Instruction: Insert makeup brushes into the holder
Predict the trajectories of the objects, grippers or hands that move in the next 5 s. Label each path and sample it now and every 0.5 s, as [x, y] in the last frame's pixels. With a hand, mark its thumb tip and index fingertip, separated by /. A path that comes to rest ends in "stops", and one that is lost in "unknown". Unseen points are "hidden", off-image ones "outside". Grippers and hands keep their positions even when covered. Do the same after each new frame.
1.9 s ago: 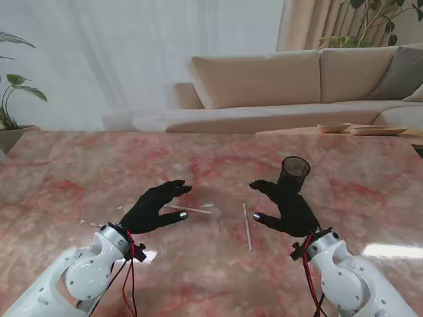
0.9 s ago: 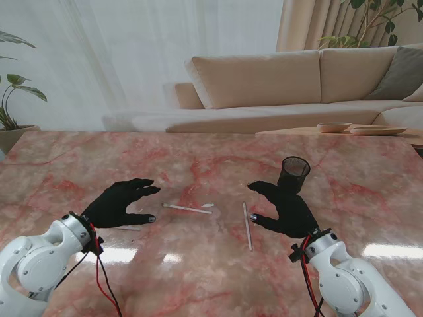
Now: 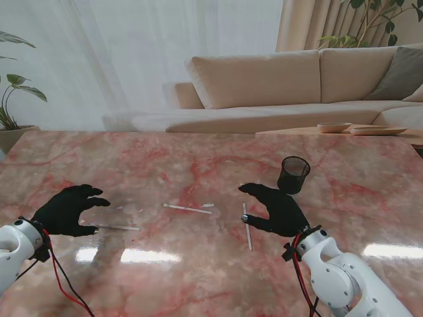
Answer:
left hand: [97, 230]/[110, 204] [83, 230]/[96, 212] [75, 232]/[87, 220] [82, 232]/[94, 220] [89, 231]/[97, 222] [93, 231]/[98, 223] [95, 228]/[98, 223] stops

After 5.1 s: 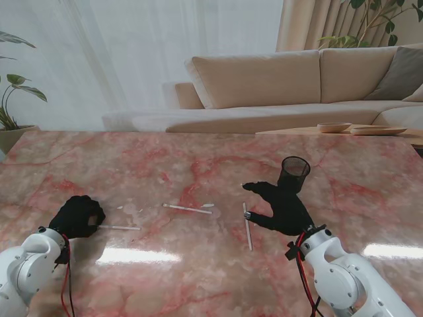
white makeup brush: [116, 227] [119, 227] [125, 226] [137, 221] [155, 217] [171, 215] [182, 214] [186, 214] [188, 215] stops
left hand: [96, 228]/[98, 225] [99, 227]/[101, 224] [103, 224]/[105, 221] [115, 218]/[117, 215] [133, 212]/[135, 209] [149, 209]/[151, 205] [161, 207]/[163, 204] [165, 206]/[167, 204] [167, 206]/[169, 203] stops
right hand: [245, 215]/[242, 186] [245, 215]/[242, 186] [244, 215]/[242, 186] [242, 218]/[241, 189] [231, 219]/[234, 194] [211, 217]/[214, 197] [198, 218]/[202, 202] [192, 221]/[198, 208] [188, 221]/[195, 210] [187, 223]/[194, 212] [186, 222]/[193, 213]

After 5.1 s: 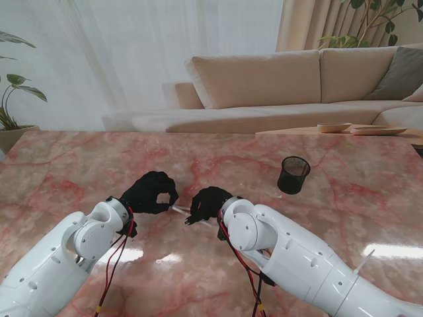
white makeup brush: [190, 215] [190, 216] [190, 218] [190, 218] [192, 216] [194, 214] [195, 213] [201, 200] [223, 176] [256, 150] [275, 136]
left hand: [169, 207]/[171, 204] [169, 208]/[171, 205] [169, 209]/[171, 206] [169, 209]/[171, 206] [170, 209]/[172, 206] [172, 208]/[176, 203] [173, 205]/[183, 190] [164, 202]/[172, 180] [159, 204]/[165, 181] [163, 211]/[169, 188] [166, 216]/[171, 193]
right hand: [186, 222]/[192, 213] [186, 223]/[192, 214] [186, 223]/[192, 215] [189, 224]/[192, 217] [191, 222]/[194, 214] [193, 220]/[196, 212] [194, 218]/[197, 211] [201, 207]/[205, 199] [223, 185]/[227, 177] [254, 158]/[259, 150] [272, 144]/[278, 137]

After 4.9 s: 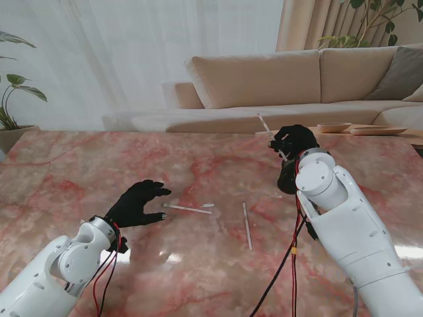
white makeup brush: [272, 137] [286, 130] [293, 137] [293, 142] [294, 143] [295, 144] [291, 170] stops
left hand: [166, 216]/[171, 192] [166, 218]/[171, 195] [169, 219]/[173, 197] [169, 219]/[173, 197] [168, 219]/[173, 197] [168, 219]/[173, 197] [168, 219]/[173, 197] [168, 218]/[173, 196] [167, 217]/[173, 194] [167, 215]/[173, 192] [163, 208]/[171, 188]
right hand: [270, 145]/[276, 138] [282, 138]/[288, 133] [288, 144]/[294, 139] [289, 149]/[295, 143] [289, 151]/[295, 144] [289, 151]/[293, 144] [289, 150]/[291, 143] [288, 147]/[291, 138] [287, 153]/[291, 138] [282, 181]/[286, 158] [272, 211]/[274, 185]

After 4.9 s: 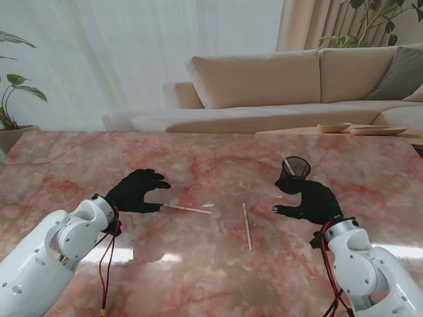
left hand: [163, 207]/[171, 186] [162, 211]/[172, 197] [163, 211]/[171, 201] stops
right hand: [273, 209]/[275, 184] [268, 222]/[269, 194] [266, 221]/[268, 194] [266, 221]/[267, 194] [267, 220]/[268, 195] [269, 220]/[269, 195] [268, 218]/[269, 194] [265, 217]/[265, 193] [256, 219]/[255, 196] [235, 216]/[234, 195] [215, 213]/[215, 193]

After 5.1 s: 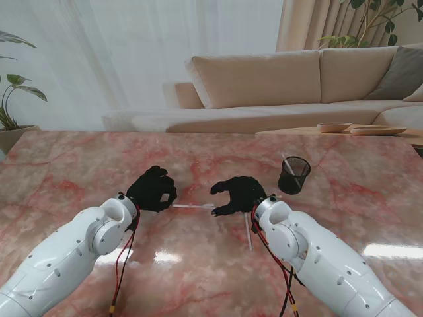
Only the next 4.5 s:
white makeup brush: [190, 206] [192, 207] [192, 208] [192, 208] [192, 209] [192, 209] [192, 208] [193, 206] [195, 202] [204, 184]
left hand: [169, 206]/[171, 202] [170, 207]/[172, 203] [171, 207]/[172, 203] [170, 207]/[172, 204] [170, 207]/[172, 204] [170, 208]/[172, 205] [172, 206]/[176, 200] [174, 204]/[179, 195] [175, 202]/[182, 188] [172, 196]/[176, 170]
right hand: [212, 213]/[211, 192] [202, 213]/[203, 193] [197, 215]/[201, 196] [196, 215]/[200, 201] [196, 215]/[199, 204] [196, 215]/[198, 207] [197, 213]/[198, 205] [199, 211]/[199, 203] [201, 207]/[201, 200] [209, 192]/[211, 186]

